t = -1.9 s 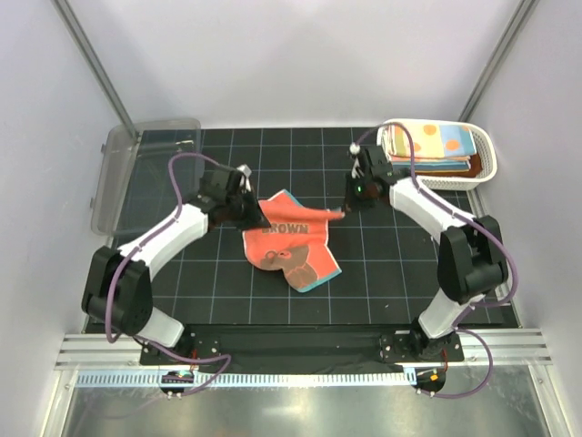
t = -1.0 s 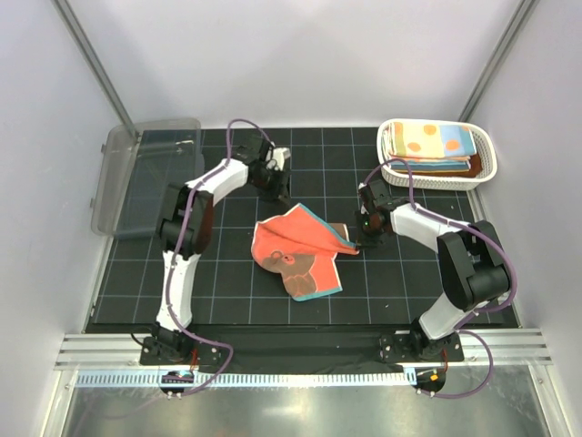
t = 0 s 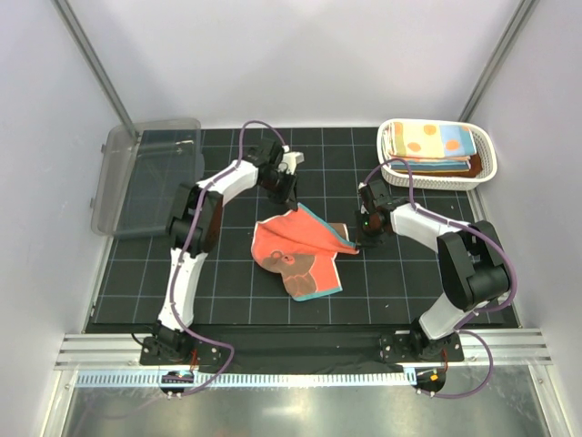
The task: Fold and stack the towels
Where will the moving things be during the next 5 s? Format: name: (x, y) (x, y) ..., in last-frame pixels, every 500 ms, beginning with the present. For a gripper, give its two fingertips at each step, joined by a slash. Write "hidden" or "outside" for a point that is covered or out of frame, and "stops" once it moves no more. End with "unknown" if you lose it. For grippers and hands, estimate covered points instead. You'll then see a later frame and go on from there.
orange and brown bear towel: (300, 250) (305, 249) (323, 249) (326, 228) (311, 199) (305, 192) (305, 203) (306, 208) stops
robot's left gripper: (295, 209)/(298, 210) (294, 210)/(294, 210) (267, 217)/(267, 217) (271, 148)/(271, 148) (263, 124)/(263, 124) (268, 165)/(268, 165) (267, 173)/(267, 173) (272, 212)/(272, 212) (268, 202)/(268, 202) (270, 216)/(270, 216) (267, 218)/(267, 218)
robot's right gripper: (357, 248)/(357, 248) (361, 217)/(361, 217) (406, 213)/(406, 213) (357, 136)/(357, 136) (336, 116)/(336, 116) (332, 149)/(332, 149) (342, 171)/(342, 171) (345, 203)/(345, 203) (347, 201)/(347, 201) (346, 217)/(346, 217) (346, 221)/(346, 221)

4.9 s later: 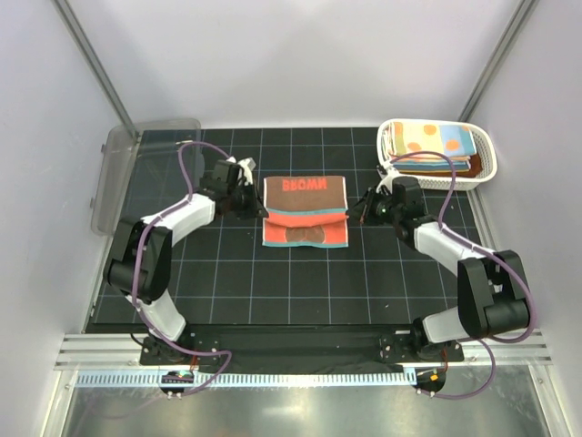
robot's left gripper: (267, 215)/(267, 215) (265, 229)/(268, 228) (264, 212)/(273, 210) (262, 215)/(272, 212) (263, 185)/(272, 182) (263, 181)/(270, 179) (267, 181)/(272, 179) (266, 185)/(272, 183) (266, 183)/(272, 181) (270, 182)/(270, 182) (264, 171)/(264, 171)
robot's right gripper: (347, 213)/(347, 213) (345, 235)/(347, 236) (348, 220)/(353, 221) (346, 220)/(353, 223) (343, 187)/(350, 189) (340, 183)/(347, 186) (339, 184)/(344, 186) (337, 179)/(342, 181) (337, 179)/(342, 181) (339, 180)/(339, 180) (353, 170)/(353, 170)

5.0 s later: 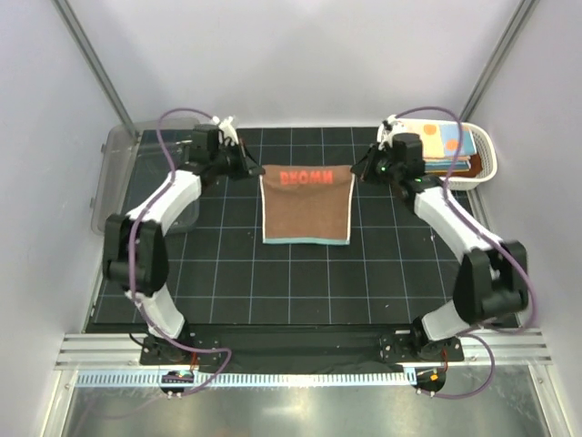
orange and brown bear towel: (306, 204) (316, 250) (310, 259) (313, 237) (314, 221) stops
robot's left gripper: (264, 171)/(264, 171) (284, 215)/(284, 215) (273, 219)/(273, 219) (270, 202)/(270, 202) (268, 182)/(277, 179) (277, 200)/(285, 197) (278, 221)/(286, 218) (278, 193)/(286, 189) (273, 193)/(281, 188) (254, 193)/(268, 189) (262, 188)/(274, 187)
robot's right gripper: (353, 170)/(353, 170) (366, 219)/(366, 219) (351, 221)/(351, 221) (349, 192)/(349, 192) (342, 179)/(353, 183) (348, 196)/(352, 197) (351, 240)/(355, 242) (340, 190)/(344, 191) (344, 193)/(348, 195) (337, 187)/(353, 190) (337, 176)/(351, 175)

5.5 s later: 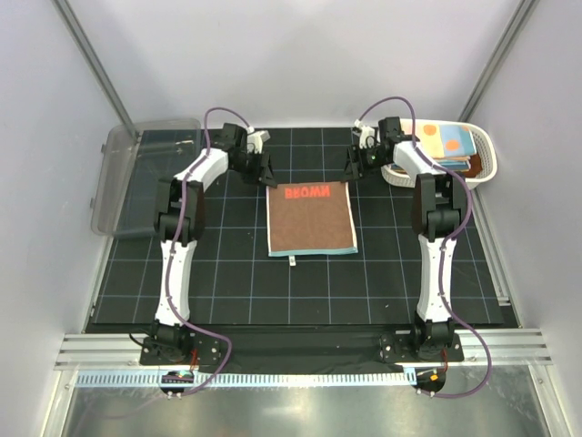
orange and brown bear towel: (311, 219) (310, 219) (306, 219) (306, 216) (307, 219) (307, 225) (307, 231) stops
robot's left gripper: (268, 186)/(277, 186) (269, 189)/(277, 190) (273, 189)/(273, 189) (271, 185)/(271, 185) (270, 184)/(270, 184) (269, 206)/(269, 206) (268, 222)/(268, 222) (267, 229)/(267, 229) (258, 234)/(265, 233) (268, 226)/(276, 225) (270, 243)/(278, 240)
robot's right gripper: (340, 182)/(351, 180) (337, 186)/(346, 185) (342, 185)/(342, 185) (344, 180)/(344, 180) (347, 184)/(347, 184) (349, 197)/(349, 197) (348, 222)/(348, 222) (352, 233)/(352, 233) (347, 241)/(357, 243) (341, 234)/(350, 237) (342, 243)/(349, 245)

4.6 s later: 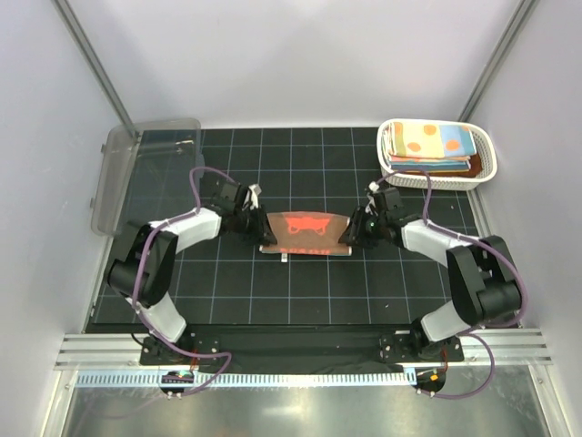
orange and brown bear towel: (306, 234) (306, 235) (305, 233) (304, 232) (304, 232) (303, 233) (303, 231) (321, 202) (367, 157) (400, 142) (418, 136)
robot's left gripper: (269, 243)/(276, 241) (275, 222)/(283, 219) (269, 224)/(277, 221) (264, 215)/(274, 212) (267, 240)/(276, 237) (266, 243)/(275, 239) (262, 245)/(271, 242) (237, 197)/(252, 194) (236, 212)/(251, 210) (240, 216)/(255, 214) (242, 217)/(256, 215)
robot's right gripper: (340, 241)/(347, 244) (341, 231)/(349, 233) (341, 220)/(348, 222) (338, 211)/(356, 216) (334, 228)/(350, 232) (332, 235)/(339, 237) (336, 236)/(336, 236) (346, 196)/(347, 196) (392, 140)/(392, 140) (437, 136)/(437, 136) (448, 127)/(449, 127)

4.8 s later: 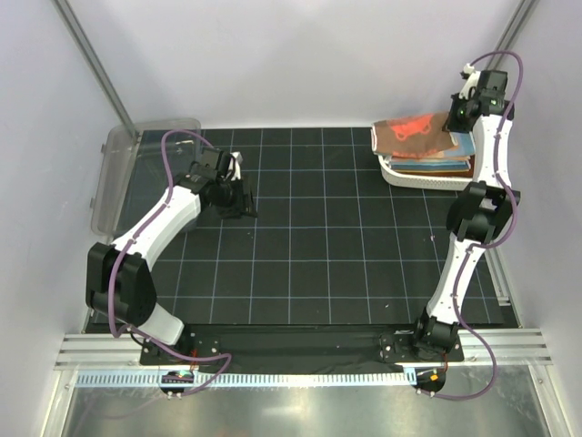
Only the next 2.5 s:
orange and brown bear towel: (415, 136) (426, 136) (432, 136) stops
robot's left gripper: (242, 217)/(256, 214) (243, 217)/(257, 215) (244, 217)/(258, 215) (236, 184)/(262, 183) (214, 187)/(240, 194) (213, 207)/(240, 211)
robot's right gripper: (445, 129)/(445, 129) (462, 126)/(463, 126) (450, 125)/(469, 131) (373, 123)/(404, 128) (375, 183)/(404, 189) (383, 200)/(413, 207)

